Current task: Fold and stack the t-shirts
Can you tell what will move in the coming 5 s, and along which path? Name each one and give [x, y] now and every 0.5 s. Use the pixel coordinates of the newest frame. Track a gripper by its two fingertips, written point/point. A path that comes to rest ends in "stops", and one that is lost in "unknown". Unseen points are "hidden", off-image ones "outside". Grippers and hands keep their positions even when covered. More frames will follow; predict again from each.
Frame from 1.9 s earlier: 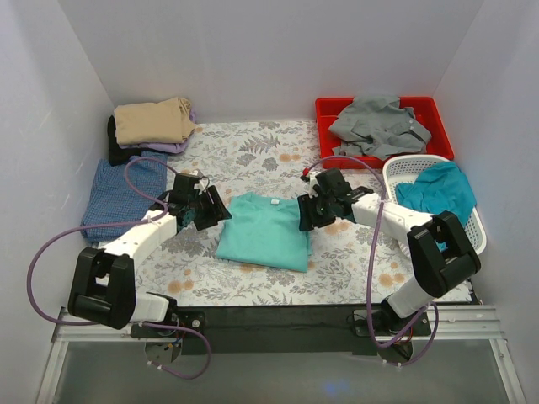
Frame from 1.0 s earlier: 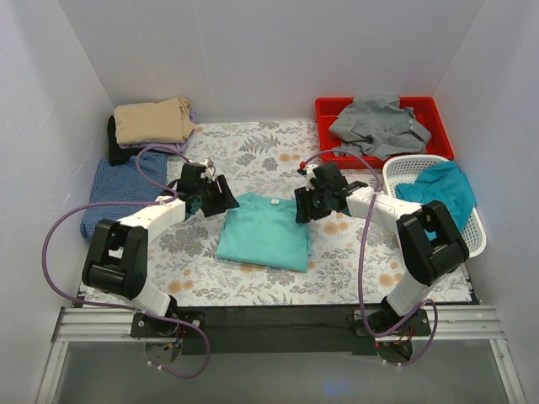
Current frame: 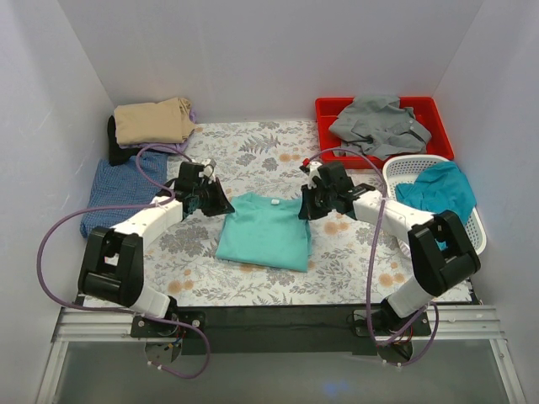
folded mint green t-shirt: [265, 231] [264, 215] [268, 200] [270, 182] [270, 170] [269, 166] [269, 165] [269, 165] [269, 198] [270, 227] [270, 229]
robot's left gripper: [233, 210]/[235, 209] [231, 184]/[233, 184] [234, 183]/[236, 183] [233, 162]/[235, 162] [236, 158]/[239, 157] [225, 146]/[237, 143] [239, 149]/[250, 146] [248, 172]/[258, 168] [245, 203]/[256, 199] [238, 211]/[252, 209] [223, 221]/[240, 217]
robot's right gripper: [300, 216]/[300, 216] [301, 200]/[301, 200] [298, 181]/[298, 181] [295, 154]/[295, 154] [288, 146]/[293, 145] [294, 138]/[302, 135] [289, 148]/[297, 144] [287, 170]/[294, 168] [287, 207]/[294, 204] [295, 218]/[304, 214] [314, 229]/[328, 225]

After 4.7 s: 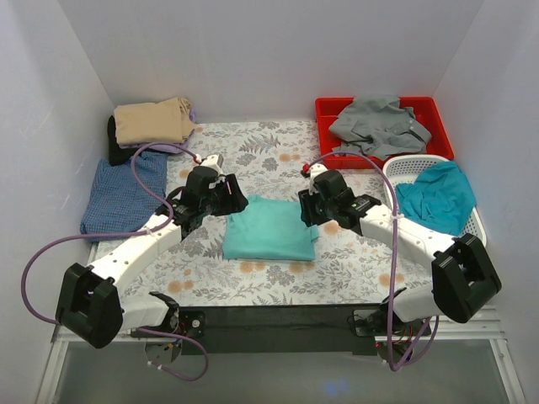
robot's left gripper: [232, 204]/[247, 201] [224, 224]/[240, 221] [225, 225]/[241, 221] [227, 226]/[243, 222] [221, 215]/[238, 212] [227, 201]/[245, 198] [229, 207]/[245, 204] [212, 202]/[229, 200] [241, 217]/[254, 214] [222, 231]/[237, 227] [207, 227]/[223, 223]
robot's right gripper: [302, 217]/[312, 213] [315, 229]/[328, 226] [299, 234]/[309, 232] [298, 235]/[298, 235] [300, 222]/[315, 218] [295, 221]/[308, 218] [286, 219]/[297, 215] [294, 219]/[307, 216] [284, 211]/[297, 206] [287, 230]/[300, 226] [292, 216]/[307, 210]

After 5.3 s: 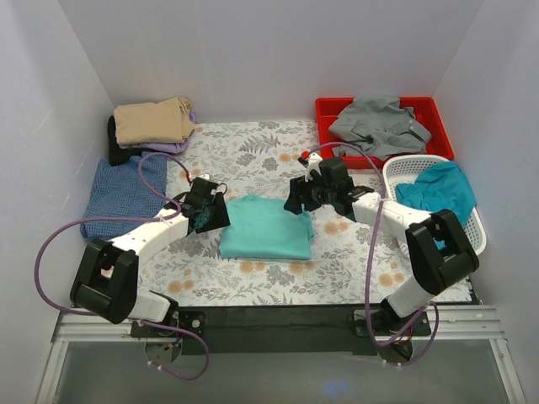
folded mint green t-shirt: [267, 228] [267, 228] [271, 226] [273, 226] [283, 226] [301, 227] [307, 223] [304, 216] [296, 208] [282, 194] [249, 160]
robot's left gripper: [211, 226]/[227, 222] [215, 226]/[230, 222] [208, 228]/[231, 222] [225, 226]/[248, 220] [247, 229]/[265, 224] [269, 234]/[270, 233] [275, 225]/[276, 224] [272, 211]/[274, 210] [266, 201]/[268, 201] [260, 195]/[262, 194] [245, 165]/[246, 165]
robot's right gripper: [284, 207]/[298, 201] [290, 212]/[304, 207] [297, 207]/[312, 201] [301, 189]/[318, 181] [305, 204]/[322, 196] [308, 210]/[325, 203] [311, 210]/[329, 203] [311, 211]/[329, 204] [312, 209]/[330, 203] stops

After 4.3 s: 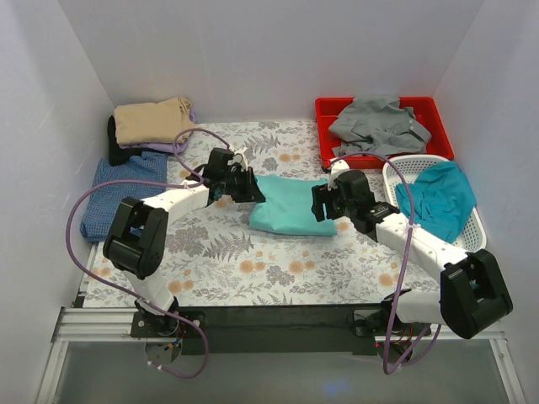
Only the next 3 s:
folded mint green t-shirt: [292, 205] [260, 171] [227, 137] [193, 116] [153, 119] [127, 121] [125, 121]
robot's left gripper: [264, 199]/[265, 199] [256, 183]/[258, 183] [221, 128]/[223, 128] [154, 85]/[156, 85] [80, 98]/[105, 94] [112, 90]/[137, 87] [159, 94]/[180, 96]
robot's right gripper: [313, 209]/[331, 202] [315, 205]/[333, 199] [314, 212]/[332, 205] [302, 211]/[318, 204] [293, 213]/[308, 207] [293, 213]/[307, 207] [295, 217]/[309, 211]

